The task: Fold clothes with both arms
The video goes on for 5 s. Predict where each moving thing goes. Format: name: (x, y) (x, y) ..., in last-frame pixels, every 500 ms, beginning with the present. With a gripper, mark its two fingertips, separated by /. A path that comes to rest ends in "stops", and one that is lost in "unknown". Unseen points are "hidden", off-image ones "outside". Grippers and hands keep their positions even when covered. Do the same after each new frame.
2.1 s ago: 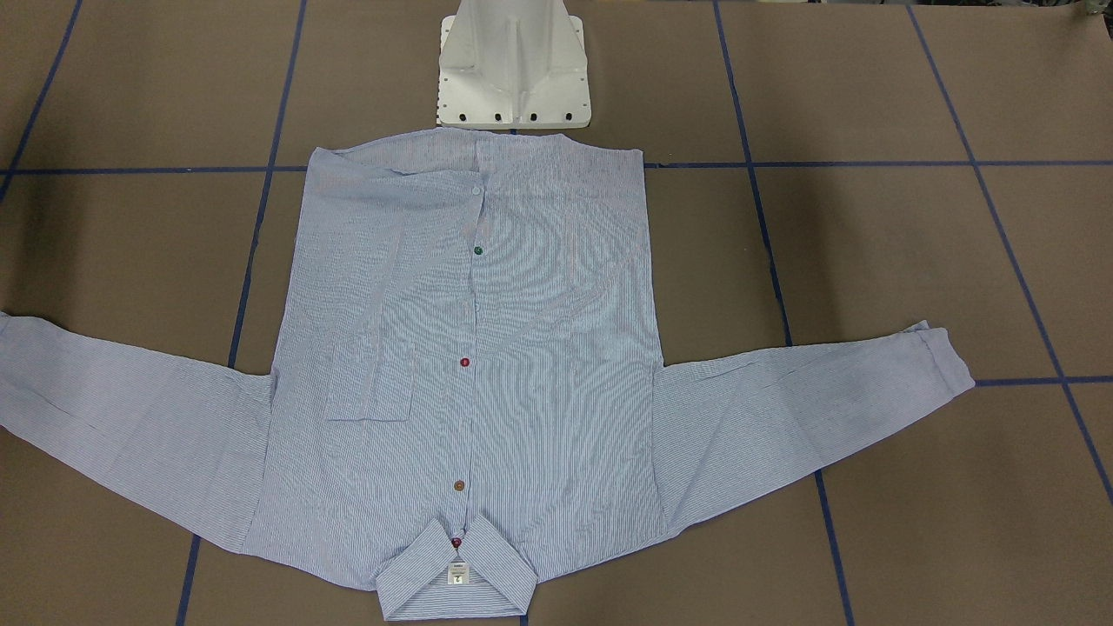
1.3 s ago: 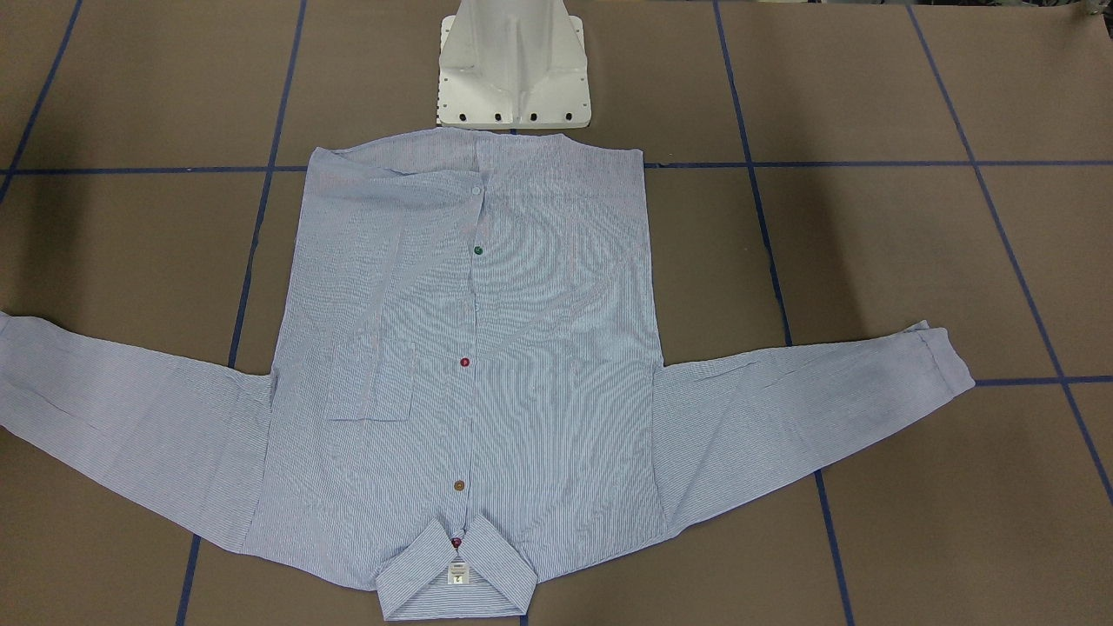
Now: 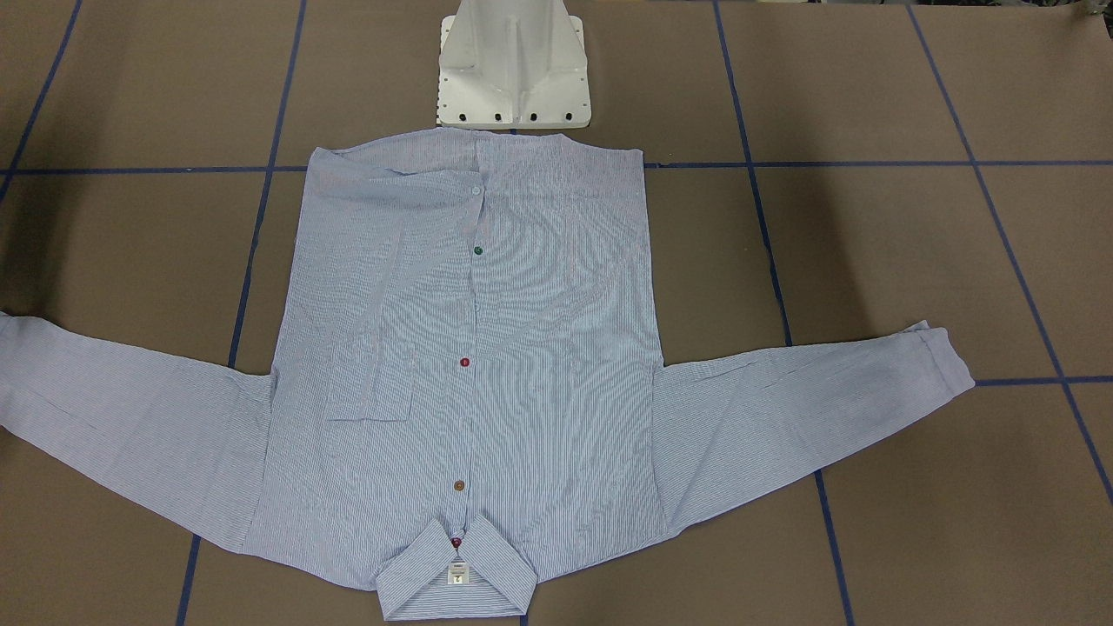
light blue striped shirt: (459, 379) (459, 379) (459, 379) (459, 379) (459, 379) (458, 378) (457, 377) (474, 377) (491, 376) (504, 373) (512, 372)
robot's right gripper: outside (5, 336)/outside (6, 331)/outside (5, 329)/outside (6, 334)/outside (6, 332)/outside (6, 322)/(5, 321) (60, 360)/(59, 359) (250, 399)/(248, 398) (429, 399)/(426, 398) (520, 396)/(518, 396)

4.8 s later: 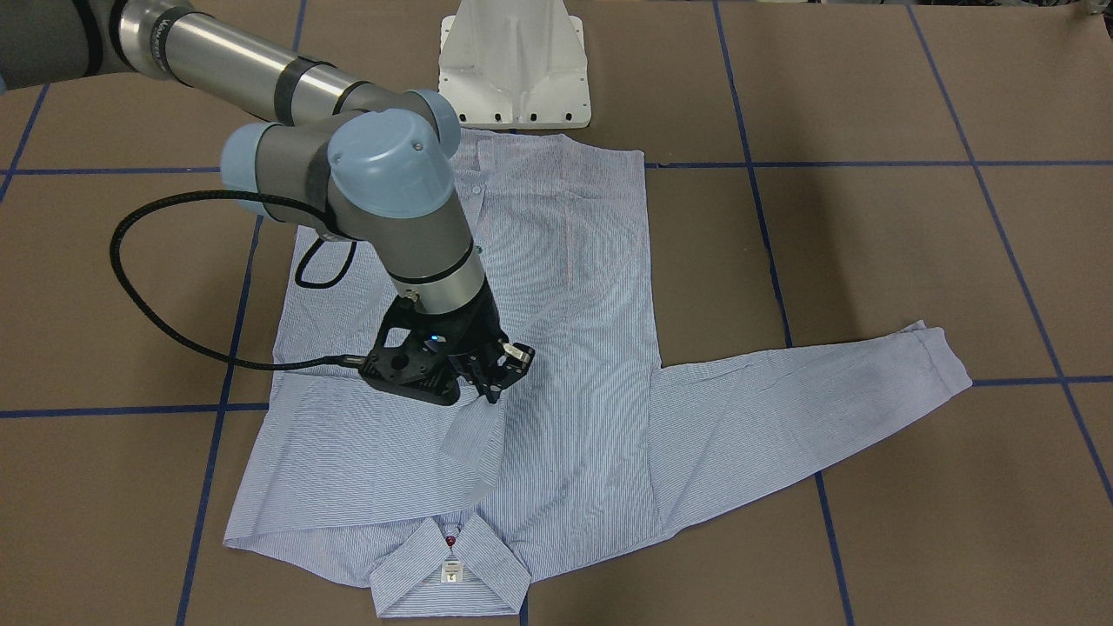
robot's left gripper: outside outside outside outside (1089, 348)/(1030, 338) (1012, 368)/(966, 363) (975, 365)/(944, 361) (972, 369)/(942, 365) (969, 377)/(939, 373) (965, 376)/(944, 374) (947, 375)/(947, 375)
robot's right gripper: (492, 397)/(490, 397) (535, 398)/(531, 397) (578, 394)/(526, 384) (564, 379)/(494, 362) (426, 377)/(364, 359) (367, 370)/(306, 353) (345, 370)/(285, 352) (333, 366)/(274, 348) stops

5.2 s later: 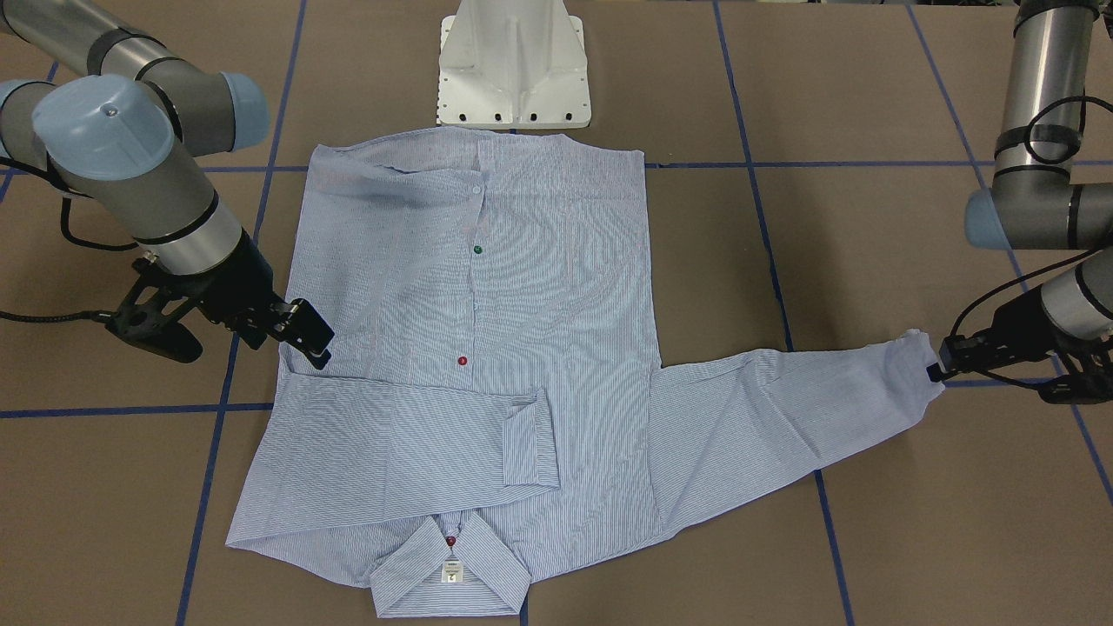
light blue striped shirt: (511, 372) (502, 372) (489, 372) (479, 370) (470, 368) stops
robot's left gripper: (932, 377)/(931, 377) (827, 395)/(826, 395) (622, 396)/(622, 396) (474, 393)/(474, 393) (400, 373)/(399, 374) (366, 355)/(365, 356) (348, 335)/(348, 336) (350, 324)/(333, 332) (380, 305)/(327, 322) (506, 267)/(459, 272) (562, 250)/(517, 249)
robot's right gripper: (325, 363)/(265, 346) (269, 375)/(206, 360) (208, 383)/(140, 372) (194, 382)/(126, 370) (186, 379)/(118, 367) (154, 366)/(86, 355) (147, 365)/(79, 353) (150, 365)/(83, 352) (244, 331)/(183, 317) (349, 252)/(299, 235) (361, 185)/(324, 164)

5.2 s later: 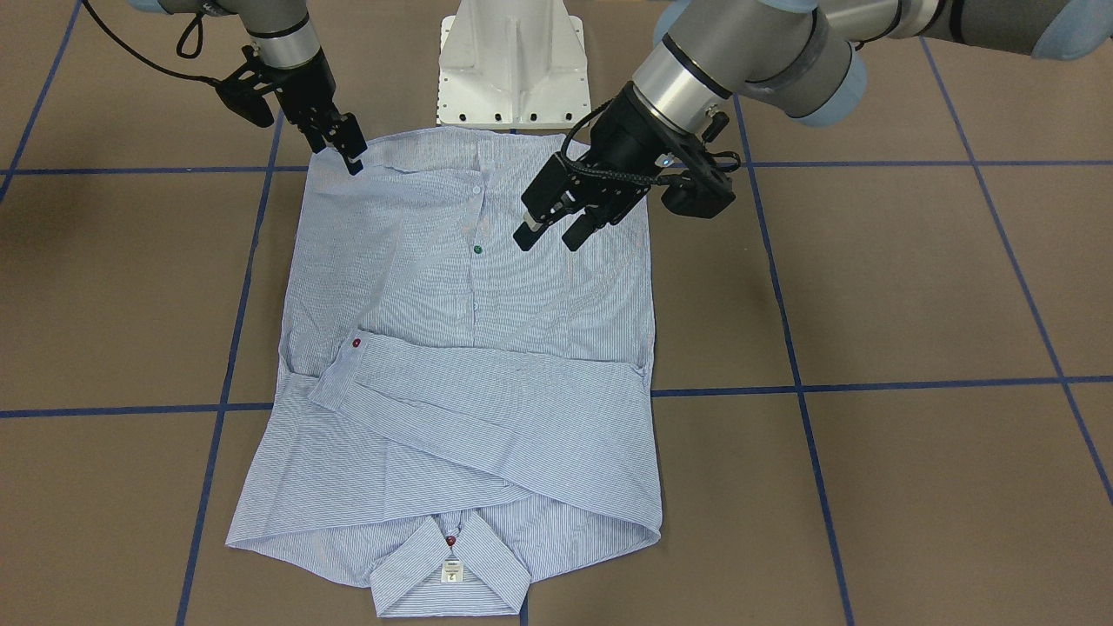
robot's left gripper: (567, 247)/(522, 245) (574, 242)/(529, 240) (576, 241)/(531, 239) (578, 242)/(532, 240) (604, 210)/(563, 209) (647, 171)/(611, 179) (643, 149)/(613, 160) (644, 140)/(615, 151) (640, 138)/(613, 150) (630, 137)/(611, 146) (625, 146)/(617, 149)
robot's right gripper: (353, 168)/(319, 148) (326, 159)/(295, 141) (337, 165)/(311, 146) (333, 163)/(321, 155) (316, 139)/(315, 139) stops

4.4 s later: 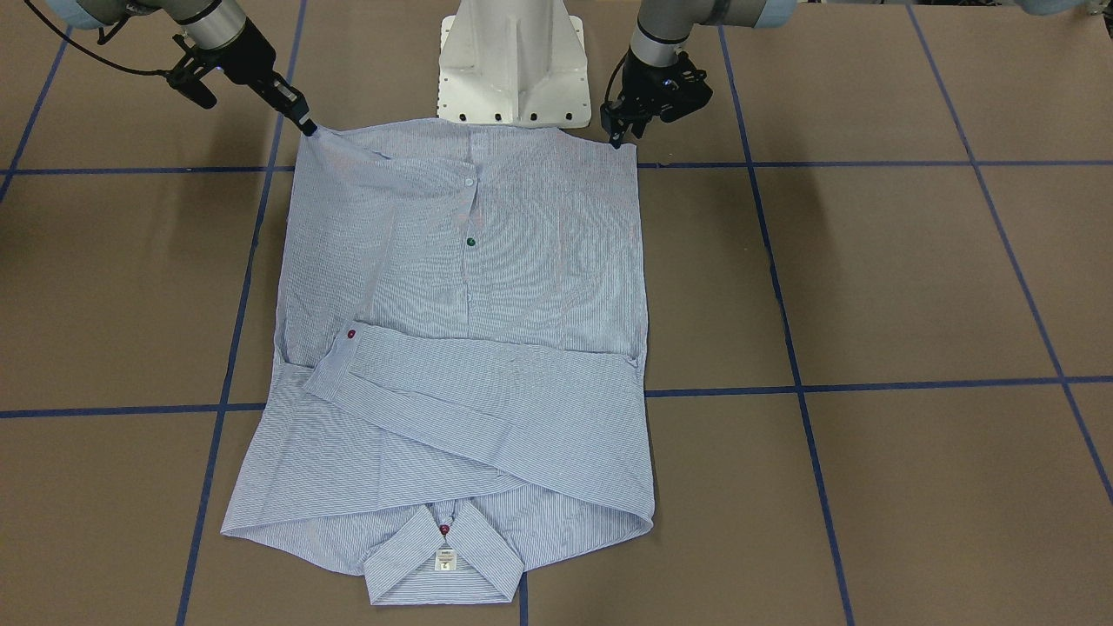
light blue striped shirt: (456, 353) (456, 353) (456, 353) (456, 353) (461, 343) (467, 333) (466, 334) (464, 356) (463, 384) (463, 414) (463, 418)
robot's left gripper: (635, 137)/(613, 147) (622, 144)/(617, 146) (636, 146)/(616, 154) (635, 149)/(618, 156) (626, 148)/(626, 149) (648, 114)/(647, 114) (633, 113)/(632, 113) (643, 195)/(643, 195) (676, 293)/(675, 294) (693, 390)/(692, 390) (673, 452)/(673, 452)
robot's right gripper: (313, 134)/(312, 134) (313, 134)/(312, 134) (313, 134)/(312, 134) (313, 134)/(312, 134) (313, 133)/(313, 133) (314, 131)/(314, 130) (314, 123)/(314, 123) (306, 140)/(305, 139) (295, 219)/(294, 218) (270, 314)/(270, 313) (256, 384)/(255, 383)

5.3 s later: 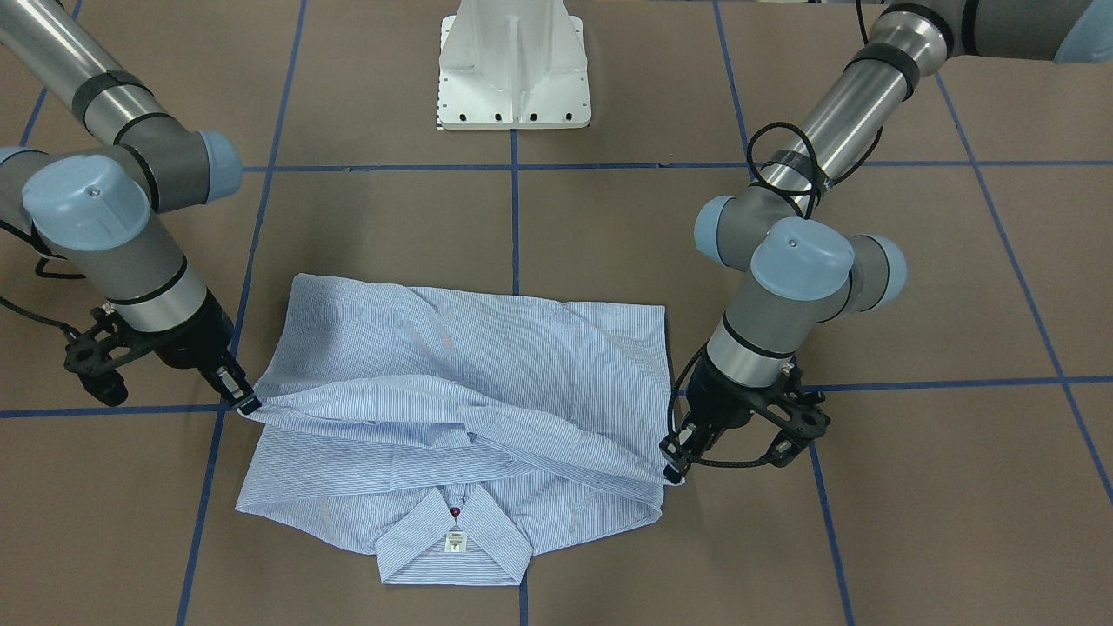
light blue striped shirt: (463, 421) (463, 422) (463, 424) (463, 426) (463, 426) (463, 426) (463, 426) (458, 410) (438, 346) (418, 283) (407, 247)
robot's left gripper: (671, 488)/(670, 488) (669, 507)/(668, 508) (687, 501)/(660, 523) (698, 482)/(666, 505) (699, 476)/(667, 498) (702, 475)/(671, 497) (710, 471)/(679, 492) (711, 470)/(680, 491) (711, 465)/(680, 485) (685, 419)/(652, 433) (650, 328)/(615, 338)
robot's right gripper: (251, 421)/(250, 420) (251, 455)/(250, 453) (275, 478)/(249, 445) (248, 392)/(223, 356) (290, 315)/(265, 283) (310, 295)/(284, 268) (323, 313)/(298, 287) (315, 307)/(311, 303) (327, 233)/(326, 233) (366, 102)/(364, 101) (378, 76)/(354, 66)

